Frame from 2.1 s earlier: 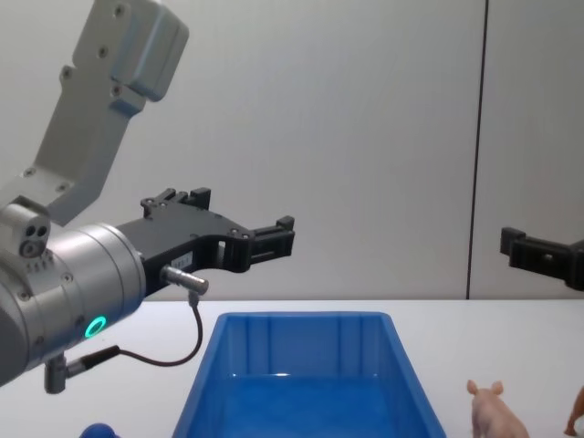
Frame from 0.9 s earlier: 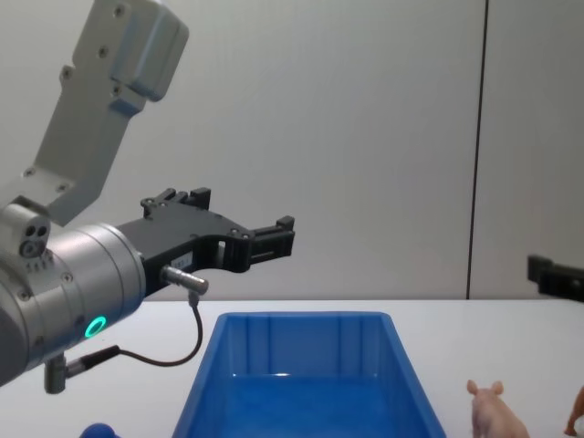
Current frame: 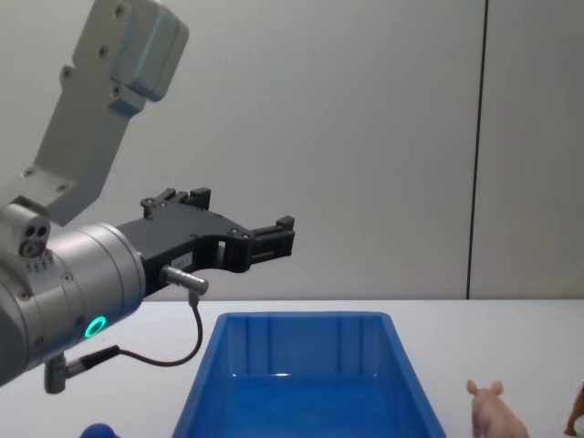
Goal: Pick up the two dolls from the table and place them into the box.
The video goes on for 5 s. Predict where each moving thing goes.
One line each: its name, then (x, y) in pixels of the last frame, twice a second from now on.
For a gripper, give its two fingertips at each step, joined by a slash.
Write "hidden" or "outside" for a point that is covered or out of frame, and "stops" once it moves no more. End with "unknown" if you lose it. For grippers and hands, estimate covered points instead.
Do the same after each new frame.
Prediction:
brown toy lion: (579, 412) (579, 412) (576, 362) (543, 305) (453, 270) (372, 304) (333, 367) (295, 430) stops
robot's right gripper: outside outside outside (549, 304)/(579, 296) (439, 264)/(467, 257) (349, 301)/(386, 289) (331, 328)/(395, 299) (396, 341)/(462, 314) (449, 387)/(517, 361) (459, 434)/(527, 405) outside/(514, 428)

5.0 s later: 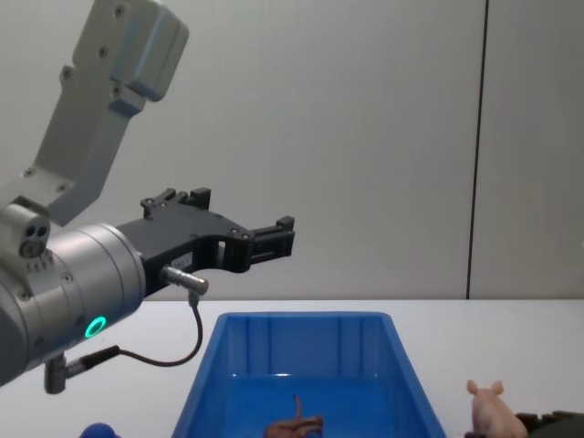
pink toy pig: (497, 419) (495, 391) (464, 299) (386, 316) (335, 408) (327, 436) stops
robot's left gripper: (206, 198)/(284, 226) (206, 198)/(284, 226) (206, 198)/(284, 227) (206, 198)/(284, 226) (206, 198)/(284, 227) (206, 198)/(284, 226) (205, 199)/(283, 228) (149, 227)/(229, 257) (53, 315)/(141, 344) (33, 396)/(122, 422) (54, 436)/outside
robot's right gripper: outside/(514, 428) (490, 409)/(516, 400) (457, 307)/(482, 299) (379, 274)/(404, 268) (340, 304)/(391, 288) (394, 315)/(457, 294) (455, 320)/(517, 298) (473, 321)/(536, 300) (479, 321)/(542, 300) stops

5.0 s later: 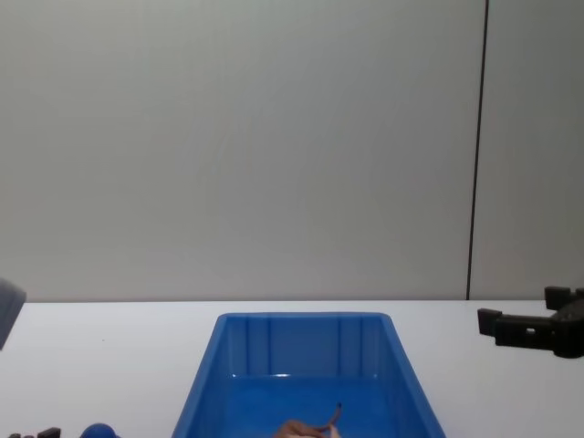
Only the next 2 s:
round blue toy: (99, 436) (99, 433) (107, 402) (160, 332) (296, 402)
robot's left gripper: (54, 436)/outside outside (92, 397)/(130, 411) (147, 294)/(177, 308) (232, 240)/(284, 268)

